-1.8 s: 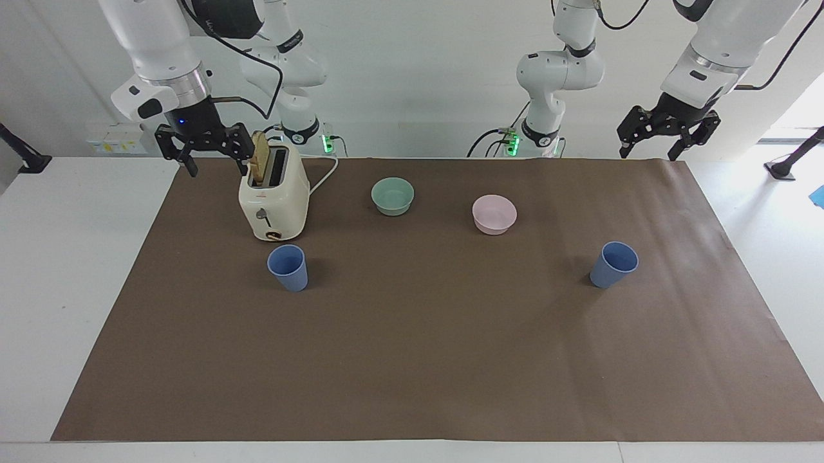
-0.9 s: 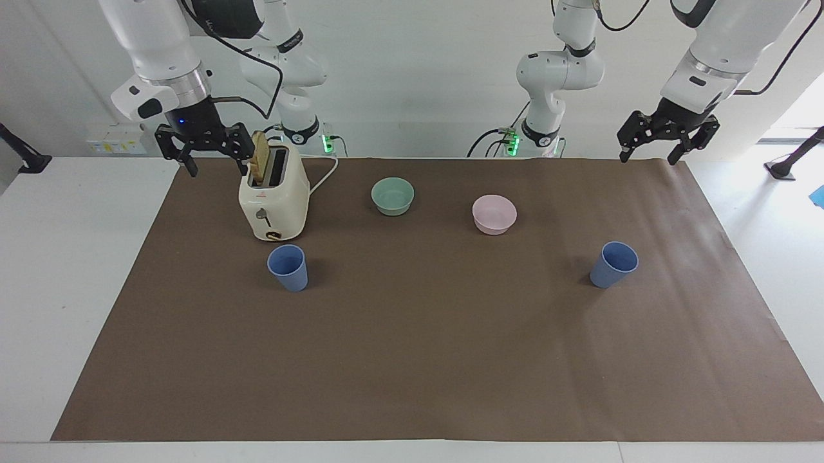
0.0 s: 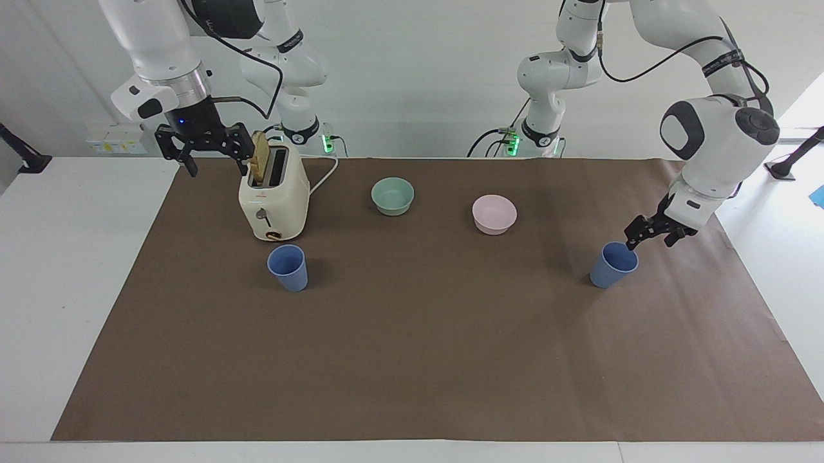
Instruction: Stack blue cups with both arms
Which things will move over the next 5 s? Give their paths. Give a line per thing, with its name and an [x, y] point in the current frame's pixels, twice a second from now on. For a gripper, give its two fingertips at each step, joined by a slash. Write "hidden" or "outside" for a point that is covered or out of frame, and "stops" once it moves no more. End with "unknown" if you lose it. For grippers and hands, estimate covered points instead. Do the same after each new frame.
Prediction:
blue plastic cup: [614, 264] [614, 264] [619, 266] [584, 265] [491, 258] [448, 268] stops
robot's left gripper: [633, 247]/[669, 243] [621, 261]/[650, 258] [633, 264]/[635, 264] [619, 262]/[620, 262] [503, 252]/[504, 252] [463, 264]/[465, 264] [457, 265]/[459, 265] [457, 265]/[478, 260] [524, 249]/[562, 243] [580, 235]/[620, 233] [603, 209]/[646, 212]
robot's right gripper: [196, 174]/[243, 173] [196, 174]/[243, 173] [196, 174]/[243, 173] [196, 174]/[243, 173] [196, 174]/[243, 173] [196, 174]/[243, 173] [196, 174]/[243, 173] [196, 174]/[243, 173] [195, 175]/[241, 174] [216, 226]/[259, 225] [238, 257]/[278, 254]

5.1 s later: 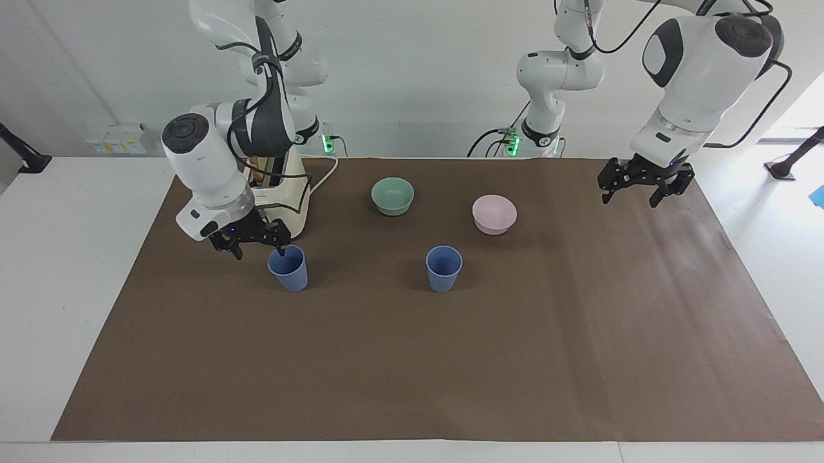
blue plastic cup: [288, 268] [288, 268] [288, 268] [287, 268] [295, 250] [351, 228] [405, 214] [440, 222] [443, 232] [442, 239] [439, 246]
robot's left gripper: [609, 199]/[654, 202] [636, 184]/[681, 189] [637, 160]/[685, 165] [630, 159]/[676, 163] [627, 152]/[672, 156] stops
robot's right gripper: [242, 257]/[282, 254] [248, 259]/[285, 256] [258, 269]/[284, 267] [272, 269]/[274, 269] [276, 251]/[278, 251] [330, 230]/[332, 229] [385, 212]/[387, 211] [423, 223]/[425, 222] [424, 233]/[426, 233] [423, 241]/[425, 240] [420, 246]/[422, 246]

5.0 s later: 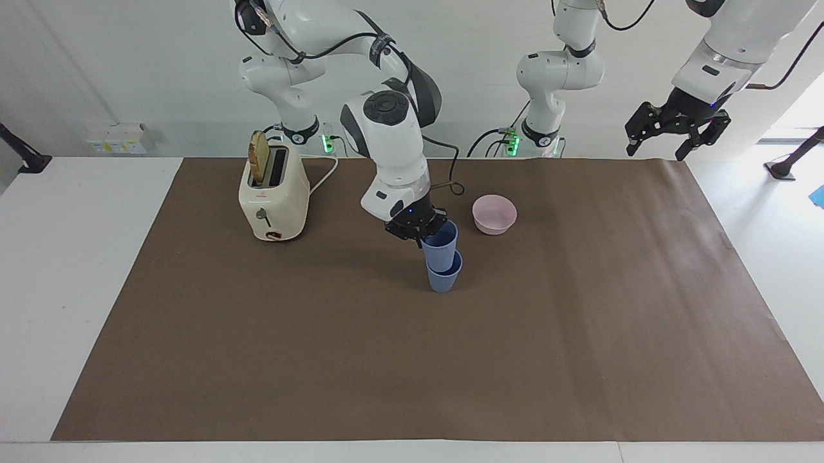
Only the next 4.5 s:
blue plastic cup: [439, 246] [440, 248] [443, 255] [445, 264] stops
robot's right gripper: [420, 246]/[422, 246] [423, 249]/[425, 249] [424, 256]/[426, 256] [410, 257]/[439, 252] [385, 260]/[424, 256] [325, 247]/[368, 245] [263, 218]/[309, 215] [221, 196]/[270, 192] [210, 183]/[258, 181] [209, 179]/[258, 177]

